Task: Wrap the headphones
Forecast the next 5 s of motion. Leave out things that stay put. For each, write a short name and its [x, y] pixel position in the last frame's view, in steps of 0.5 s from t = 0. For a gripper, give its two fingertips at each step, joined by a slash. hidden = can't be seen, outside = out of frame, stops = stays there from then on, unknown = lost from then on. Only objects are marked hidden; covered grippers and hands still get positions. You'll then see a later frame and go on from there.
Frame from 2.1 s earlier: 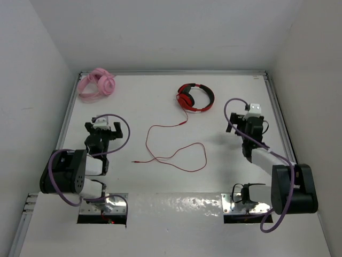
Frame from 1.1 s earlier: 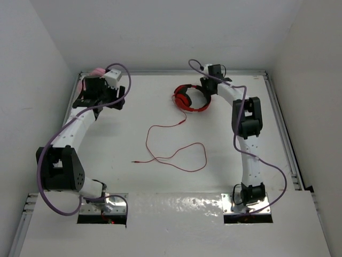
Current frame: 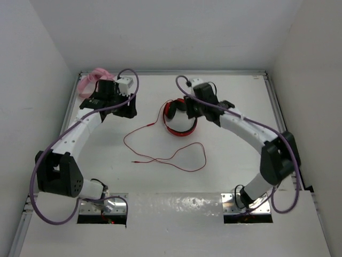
red and black headphones: [180, 117] [180, 117] [179, 115] [170, 108] [165, 96] [163, 96] [160, 99] [153, 93] [147, 67] [149, 56] [149, 56]
red headphone cable: [163, 146] [163, 146] [164, 144] [168, 140] [171, 141] [170, 141] [171, 143] [171, 143] [173, 134] [174, 128] [172, 129]
robot's left gripper: [127, 110]/[137, 113] [121, 110]/[133, 114] [121, 111]/[133, 114] [125, 110]/[137, 112] [142, 99]/[157, 102] [139, 104]/[146, 104] [140, 105]/[143, 105] [126, 101]/[128, 101] [129, 74]/[131, 74] [130, 66]/[131, 66] [132, 62]/[133, 61]
robot's right gripper: [187, 113]/[196, 110] [179, 106]/[188, 97] [180, 104]/[185, 101] [189, 103]/[193, 104] [180, 98]/[184, 100] [177, 100]/[181, 102] [177, 105]/[181, 107] [173, 96]/[188, 93] [177, 95]/[188, 90] [164, 102]/[174, 100] [163, 119]/[164, 119]

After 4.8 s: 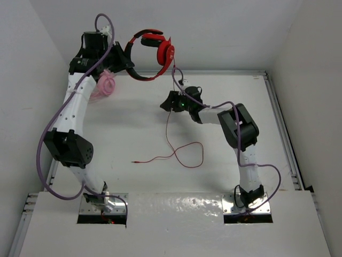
red and black headphones: [150, 54] [148, 58] [154, 88] [170, 106] [176, 102] [179, 93] [181, 81] [177, 76] [174, 64] [171, 58] [166, 53]
red headphone cable: [174, 128] [169, 129] [167, 139] [178, 132] [177, 127] [172, 121] [167, 113] [166, 110] [165, 105] [164, 103] [163, 102]
robot's left gripper: [132, 65]/[134, 64] [130, 65]/[132, 65] [140, 91]/[142, 91] [156, 99]/[157, 100] [163, 102]/[165, 104] [168, 93]/[169, 94] [163, 70]/[164, 71] [158, 66]/[159, 66] [149, 60]/[151, 60] [148, 57]/[150, 57] [141, 55]/[143, 54]
robot's right gripper: [161, 106]/[169, 106] [156, 127]/[157, 127] [154, 115]/[154, 115] [189, 91]/[190, 90] [191, 80]/[191, 80] [180, 89]/[191, 84] [171, 116]/[179, 113] [177, 123]/[186, 117] [168, 110]/[179, 107] [156, 102]/[165, 101] [155, 108]/[156, 108]

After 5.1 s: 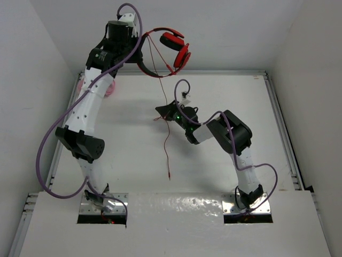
red and black headphones: [165, 52] [153, 53] [159, 80] [167, 96] [176, 108] [177, 113] [177, 117] [184, 90] [184, 89] [183, 88] [177, 80]
red headphone cable: [162, 102] [161, 104] [163, 116] [175, 119] [183, 119] [184, 119] [182, 116] [183, 103] [181, 103] [179, 103] [176, 97]
robot's left gripper: [140, 54]/[142, 54] [122, 52]/[124, 52] [133, 73]/[135, 74] [145, 83]/[147, 85] [159, 88]/[160, 90] [164, 94]/[165, 95] [164, 101]/[165, 103] [171, 74]/[172, 76] [170, 75]/[172, 76] [167, 74]/[169, 75] [162, 70]/[165, 70]
robot's right gripper: [157, 108]/[157, 108] [164, 108]/[164, 108] [159, 99]/[159, 98] [187, 92]/[187, 92] [191, 91]/[191, 91] [186, 86]/[187, 86] [194, 86]/[195, 85] [178, 97]/[179, 97] [170, 108]/[176, 107] [167, 121]/[176, 119] [175, 129]/[175, 129]

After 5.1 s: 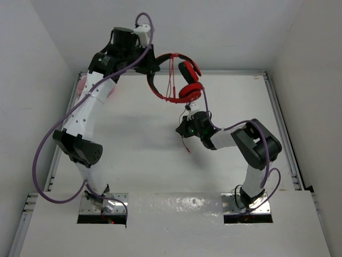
red and black headphones: [176, 78] [153, 55] [143, 54] [150, 75] [164, 102] [172, 106] [171, 100] [167, 92] [164, 97] [166, 103] [167, 105]
red headphone cable: [176, 95] [158, 81] [148, 77] [154, 85] [166, 99] [172, 103] [169, 99] [165, 92] [163, 95] [166, 100] [166, 100]
robot's left gripper: [156, 67]/[159, 68] [133, 57]/[134, 56] [117, 57]/[119, 56] [123, 62]/[125, 62] [150, 84]/[151, 86] [162, 88]/[163, 90] [160, 87]/[161, 88] [147, 81]/[149, 81] [150, 82]/[151, 83] [160, 80]/[161, 82] [163, 83]/[164, 85]
robot's right gripper: [176, 130]/[177, 130] [166, 132]/[167, 132] [164, 127]/[165, 127] [160, 124]/[160, 123] [183, 83]/[183, 83] [187, 80]/[187, 80] [185, 104]/[192, 100] [189, 121]/[201, 113] [198, 112]/[209, 107] [191, 101]/[202, 93] [186, 102]/[194, 95]

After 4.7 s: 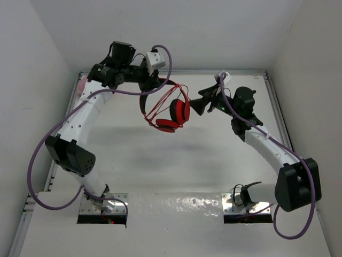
red and black headphones: [166, 106] [168, 103] [170, 95] [168, 99] [165, 107] [165, 108] [168, 102] [166, 97] [167, 104] [163, 109] [168, 119]
red headphone cable: [165, 102] [168, 99] [168, 93] [166, 96] [163, 103] [164, 103] [166, 98] [165, 96] [165, 102] [160, 107] [164, 117]
robot's left gripper: [163, 83]/[163, 85] [163, 81]/[164, 83] [159, 76]/[160, 77] [161, 79]/[162, 80] [161, 87]/[161, 89] [161, 88]/[161, 90] [160, 84]/[161, 85] [149, 79]/[151, 81] [152, 86]/[153, 87] [150, 86]/[151, 88] [154, 101]/[155, 103]
robot's right gripper: [188, 101]/[198, 92] [190, 99]/[191, 98] [187, 104]/[187, 103] [187, 107]/[188, 107] [185, 110]/[191, 104] [182, 108]/[191, 99] [184, 101]/[185, 101] [188, 107]/[188, 106] [188, 113]/[188, 113] [184, 116]/[185, 115] [187, 106]/[188, 106]

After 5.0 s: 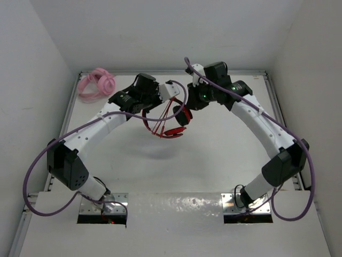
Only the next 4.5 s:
red and black headphones: [168, 118] [170, 128] [163, 120] [138, 109] [108, 115] [97, 121] stops
red headphone cable: [164, 117] [168, 127] [162, 120] [138, 110] [107, 115] [96, 120] [97, 122] stops
robot's left gripper: [154, 101]/[155, 103] [156, 118]/[158, 119] [153, 113]/[154, 114] [115, 98]/[117, 99] [81, 119]/[83, 119] [78, 122]/[80, 122] [71, 125]/[87, 124] [46, 115]/[68, 112] [54, 150]/[76, 145] [51, 152]/[72, 145]
robot's right gripper: [187, 106]/[188, 106] [178, 100]/[188, 96] [186, 88]/[199, 85] [193, 103]/[207, 98] [192, 108]/[206, 101] [190, 113]/[202, 106] [189, 112]/[203, 103] [196, 116]/[213, 109] [209, 136]/[227, 133] [210, 137]/[228, 134]

